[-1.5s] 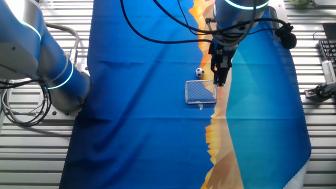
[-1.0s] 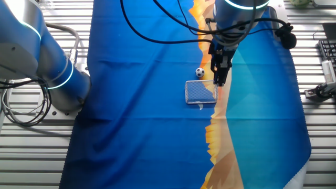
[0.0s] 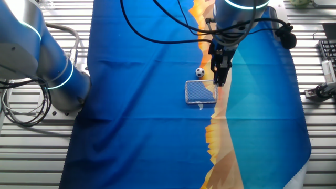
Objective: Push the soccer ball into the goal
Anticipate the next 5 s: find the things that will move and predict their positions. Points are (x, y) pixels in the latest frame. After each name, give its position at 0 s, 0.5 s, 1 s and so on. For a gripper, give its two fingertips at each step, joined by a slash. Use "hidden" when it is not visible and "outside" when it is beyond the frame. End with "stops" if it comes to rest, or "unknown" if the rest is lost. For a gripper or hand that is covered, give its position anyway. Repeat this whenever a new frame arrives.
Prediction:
gripper: (215, 55)/(217, 83) (217, 55)/(220, 83) (219, 62)/(221, 76) (229, 71)/(229, 71) (228, 71)/(228, 71) (227, 71)/(227, 71) (221, 71)/(221, 71) (219, 68)/(219, 68) (219, 65)/(219, 65) stops

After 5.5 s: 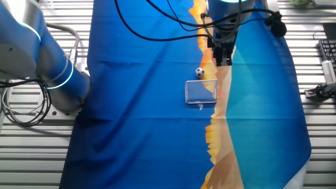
gripper: (220, 63)/(220, 63) (221, 63)/(221, 63) (221, 63)/(221, 63) (220, 63)/(220, 63) (220, 64)/(220, 64) (217, 65)/(217, 65) (206, 67)/(206, 67) (206, 60)/(206, 60) (205, 54)/(205, 54) (202, 50)/(202, 50) (201, 50)/(201, 50)

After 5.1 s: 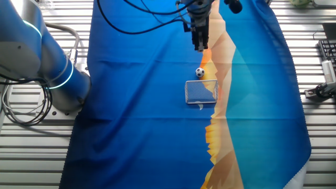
gripper: (200, 51)/(200, 51) (199, 53)/(199, 53) (199, 54)/(199, 54) (197, 55)/(197, 55) stops

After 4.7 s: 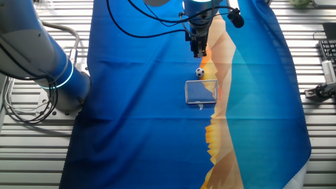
gripper: (197, 57)/(197, 57) (197, 57)/(197, 57) (197, 57)/(197, 57) (198, 58)/(198, 58) (199, 60)/(199, 60) (200, 61)/(200, 61) (201, 63)/(201, 63) (201, 64)/(201, 64) stops

